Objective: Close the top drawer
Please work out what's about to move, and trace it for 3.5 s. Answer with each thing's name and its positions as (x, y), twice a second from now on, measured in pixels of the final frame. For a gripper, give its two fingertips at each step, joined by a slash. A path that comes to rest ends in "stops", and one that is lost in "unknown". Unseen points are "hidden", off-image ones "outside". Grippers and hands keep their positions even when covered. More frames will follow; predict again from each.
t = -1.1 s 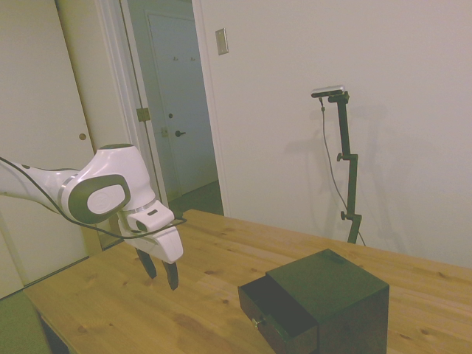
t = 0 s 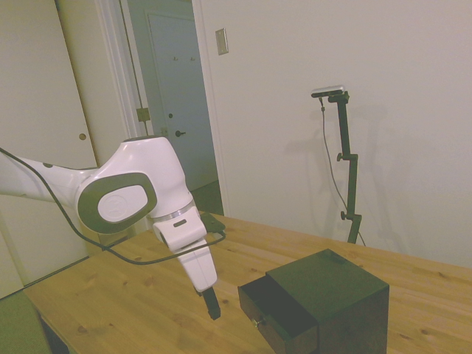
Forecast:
dark drawer with metal knob: (299, 312) (299, 312) (299, 312) (299, 312) (301, 311) (309, 306) (326, 296) (326, 296)
gripper: (214, 314)/(201, 292) (225, 323)/(212, 299) (217, 326)/(207, 303) (211, 322)/(207, 311) (231, 316)/(231, 314) (260, 304)/(260, 304) (276, 294)/(276, 294) (249, 300)/(249, 300)

